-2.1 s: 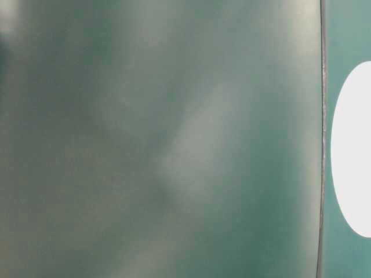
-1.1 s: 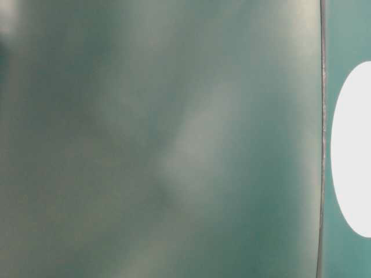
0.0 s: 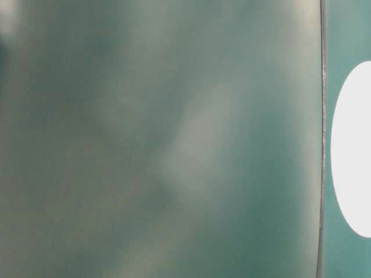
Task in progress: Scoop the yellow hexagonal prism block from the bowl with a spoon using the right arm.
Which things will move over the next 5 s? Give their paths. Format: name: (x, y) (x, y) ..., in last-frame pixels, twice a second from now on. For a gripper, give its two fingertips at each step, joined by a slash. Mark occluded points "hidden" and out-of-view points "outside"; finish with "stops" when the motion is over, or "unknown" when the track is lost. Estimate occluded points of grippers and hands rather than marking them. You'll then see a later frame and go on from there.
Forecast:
red plastic spoon: hidden hidden hidden hidden hidden hidden hidden (337, 48) (298, 59) (262, 69) (284, 61)
robot's right gripper: outside outside outside outside outside outside outside outside/(307, 2) (272, 28)/(270, 42) (230, 42)/(233, 51) (254, 43)/(255, 49)

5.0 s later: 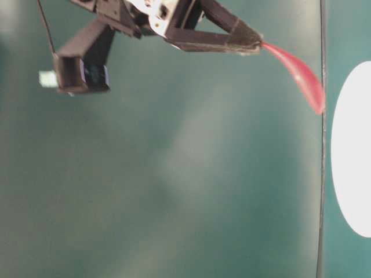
red plastic spoon: (284, 61) (295, 68) (304, 79) (324, 81) (335, 81) (345, 80) (354, 79) (355, 85) (355, 94) (353, 112) (352, 129)
robot's right gripper: (254, 42)/(255, 49) (267, 53)/(265, 56) (278, 64)/(275, 66) (304, 65)/(298, 67) (318, 75)/(311, 76) (336, 66)/(326, 68) (346, 80)/(335, 81) (367, 90)/(354, 90) (365, 110)/(351, 109) (364, 135)/(351, 130) (359, 147)/(346, 141)

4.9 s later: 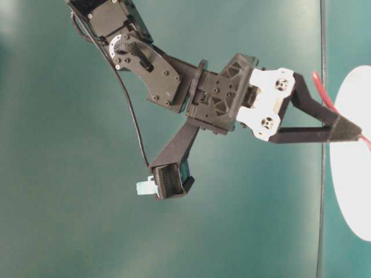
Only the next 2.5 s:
red plastic spoon: (352, 126) (352, 137) (352, 140) (346, 139) (320, 133) (292, 131)
yellow hexagonal block: hidden hidden (369, 202) (358, 186) (323, 175) (293, 173)
robot's right gripper: (359, 147)/(346, 141) (356, 153)/(343, 146) (353, 152)/(341, 145) (338, 132)/(327, 127) (331, 118)/(320, 115) (241, 107)/(241, 106)

